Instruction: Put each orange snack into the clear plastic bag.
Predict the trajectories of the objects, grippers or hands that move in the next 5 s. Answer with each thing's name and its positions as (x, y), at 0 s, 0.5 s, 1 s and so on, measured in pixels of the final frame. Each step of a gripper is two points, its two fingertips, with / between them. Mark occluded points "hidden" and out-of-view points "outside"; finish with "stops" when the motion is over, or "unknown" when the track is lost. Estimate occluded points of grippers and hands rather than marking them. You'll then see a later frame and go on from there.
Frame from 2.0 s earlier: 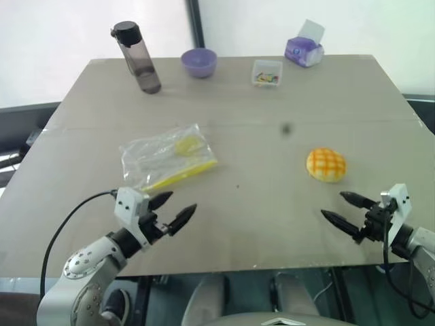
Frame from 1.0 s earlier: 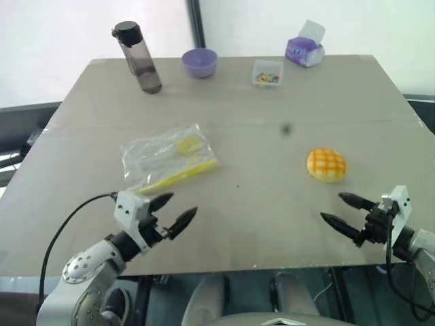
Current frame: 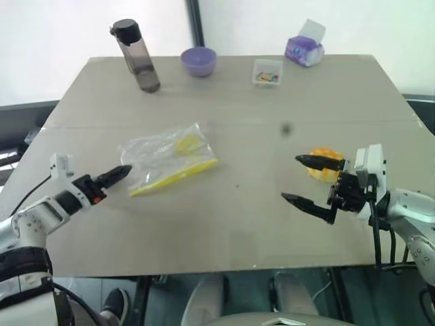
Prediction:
clear zip bag with yellow seal: (169, 158) (179, 157) (207, 160) (221, 168) (223, 172) (228, 164) (241, 115) (238, 113) (238, 117) (236, 118) (235, 119)
orange round bun: (326, 165) (329, 166) (327, 165) (322, 163) (321, 162) (321, 162) (321, 161) (318, 157) stops
left gripper: (131, 166)/(132, 168) (160, 163)/(160, 165) (190, 174)/(190, 176) (203, 180)/(203, 181) (208, 184)/(208, 186) (211, 172)/(213, 176) (217, 117)/(231, 129) (221, 117)/(231, 135) (214, 116)/(223, 134) (223, 114)/(230, 131) (222, 125)/(225, 129)
right gripper: (295, 158)/(281, 194) (298, 153)/(282, 189) (296, 153)/(279, 187) (283, 156)/(271, 182) (266, 159)/(263, 170) (259, 148)/(260, 151) (270, 113)/(268, 115) (260, 109)/(258, 111) (258, 113)/(257, 116) (256, 115)/(255, 118) (255, 117)/(254, 120)

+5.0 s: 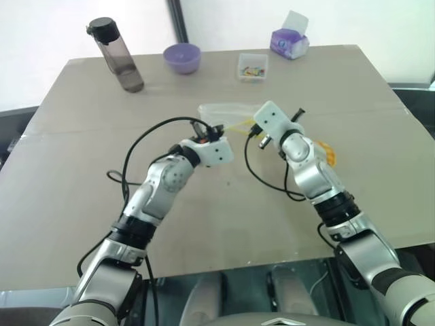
clear zip bag with yellow seal: (235, 120) (238, 119) (245, 123) (255, 129) (253, 130) (249, 126) (249, 127) (249, 128) (250, 128) (252, 128) (247, 128)
orange round bun: (317, 156) (317, 157) (316, 157) (317, 158) (318, 158) (322, 158) (322, 158) (320, 158) (315, 151) (287, 141) (285, 145)
left gripper: (222, 126)/(224, 129) (222, 132)/(224, 134) (229, 135)/(231, 137) (243, 135)/(245, 139) (240, 137)/(242, 139) (235, 137)/(237, 139) (235, 138)/(236, 140) (235, 139)/(236, 141) (235, 139)/(236, 141) (238, 139)/(239, 141) (239, 139)/(241, 141)
right gripper: (255, 117)/(254, 120) (286, 116)/(274, 126) (292, 123)/(282, 130) (283, 125)/(273, 134) (273, 122)/(262, 145) (275, 126)/(262, 157) (303, 143)/(285, 166) (329, 156)/(308, 170) (324, 153)/(318, 160) (299, 142)/(294, 150) (298, 145)/(293, 153)

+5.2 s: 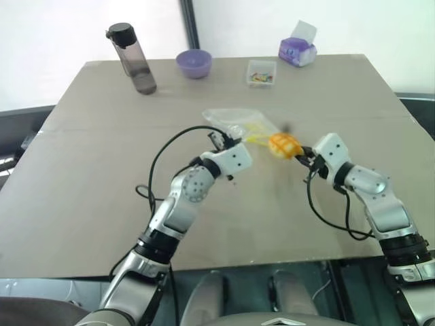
clear zip bag with yellow seal: (246, 128) (253, 131) (262, 133) (265, 136) (258, 137) (255, 137) (255, 137) (254, 137) (259, 130) (284, 112) (285, 134)
orange round bun: (285, 146) (284, 143) (279, 140) (273, 138) (266, 140) (262, 140) (262, 141) (262, 141) (263, 135) (268, 119) (269, 134)
left gripper: (240, 139)/(241, 141) (246, 141)/(248, 144) (255, 146)/(256, 149) (261, 150)/(262, 153) (263, 151)/(264, 155) (259, 148)/(260, 152) (253, 144)/(254, 149) (250, 143)/(252, 148) (249, 132)/(251, 137) (250, 95)/(252, 100) (256, 120)/(257, 126)
right gripper: (297, 147)/(292, 153) (295, 144)/(290, 151) (290, 141)/(284, 148) (285, 139)/(278, 147) (279, 141)/(273, 149) (291, 135)/(277, 154) (301, 131)/(285, 155) (300, 132)/(290, 150) (304, 129)/(302, 133) (334, 92)/(329, 102) (291, 110)/(283, 134)

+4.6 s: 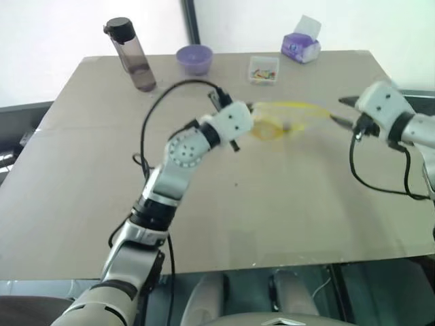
clear zip bag with yellow seal: (285, 120) (285, 137) (285, 139) stops
orange round bun: (267, 127) (270, 136) (271, 138) stops
left gripper: (251, 104)/(254, 109) (257, 124)/(258, 130) stops
right gripper: (338, 100)/(330, 116) (279, 113)/(271, 139) (269, 118)/(264, 138) (259, 122)/(258, 137) (258, 121)/(256, 138) (259, 120)/(257, 135) (259, 122)/(257, 134) (258, 122)/(256, 134) (256, 123)/(255, 134) (256, 125)/(255, 133) (256, 127)/(256, 131)

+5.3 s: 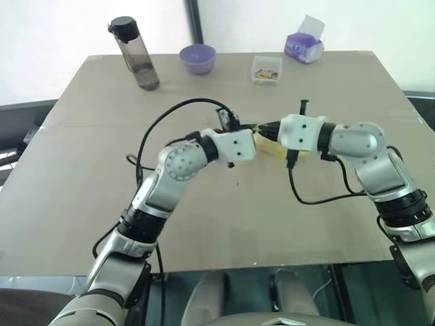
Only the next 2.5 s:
clear zip bag with yellow seal: (285, 142) (270, 139) (266, 111) (264, 71) (259, 116) (255, 160)
orange round bun: (272, 140) (260, 137) (253, 114) (247, 80) (248, 115) (249, 151)
left gripper: (257, 125)/(257, 130) (236, 125)/(237, 128) (230, 94)/(231, 97) (224, 50)/(226, 53) (207, 120)/(213, 125) (190, 190)/(199, 197)
right gripper: (258, 126)/(258, 132) (273, 131)/(272, 135) (291, 98)/(289, 103) (307, 52)/(304, 58) (325, 127)/(319, 138) (343, 202)/(333, 218)

